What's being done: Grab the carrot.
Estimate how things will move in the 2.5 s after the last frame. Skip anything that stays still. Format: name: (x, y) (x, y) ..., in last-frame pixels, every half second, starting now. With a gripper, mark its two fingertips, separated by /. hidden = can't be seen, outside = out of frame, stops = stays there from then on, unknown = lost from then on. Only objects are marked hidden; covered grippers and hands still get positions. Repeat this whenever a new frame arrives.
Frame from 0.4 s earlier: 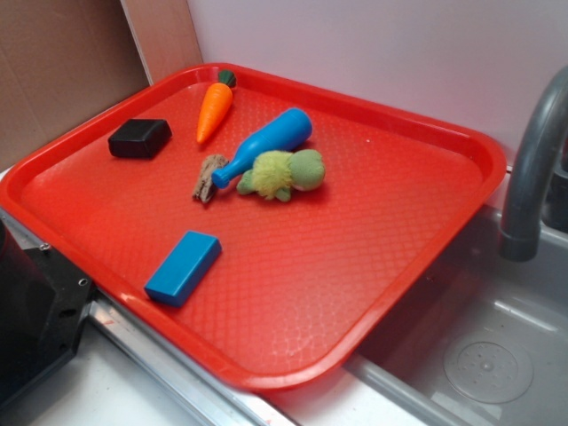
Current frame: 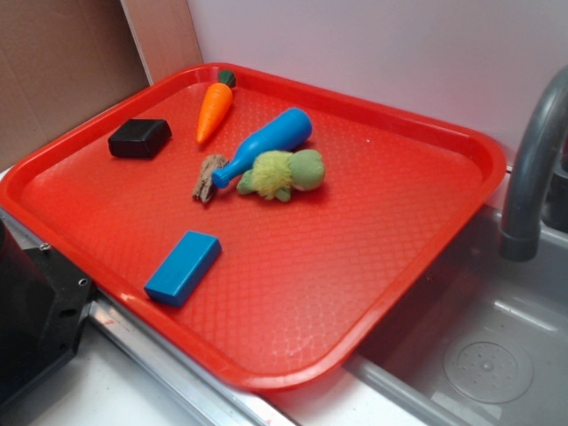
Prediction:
orange toy carrot: (216, 105) (216, 105) (216, 105) (216, 105) (225, 104) (168, 66)
robot's right gripper: outside (109, 42)/(173, 39) (187, 78)/(246, 76) (189, 90)/(244, 94) (211, 112)/(257, 115) (167, 78)/(200, 87)

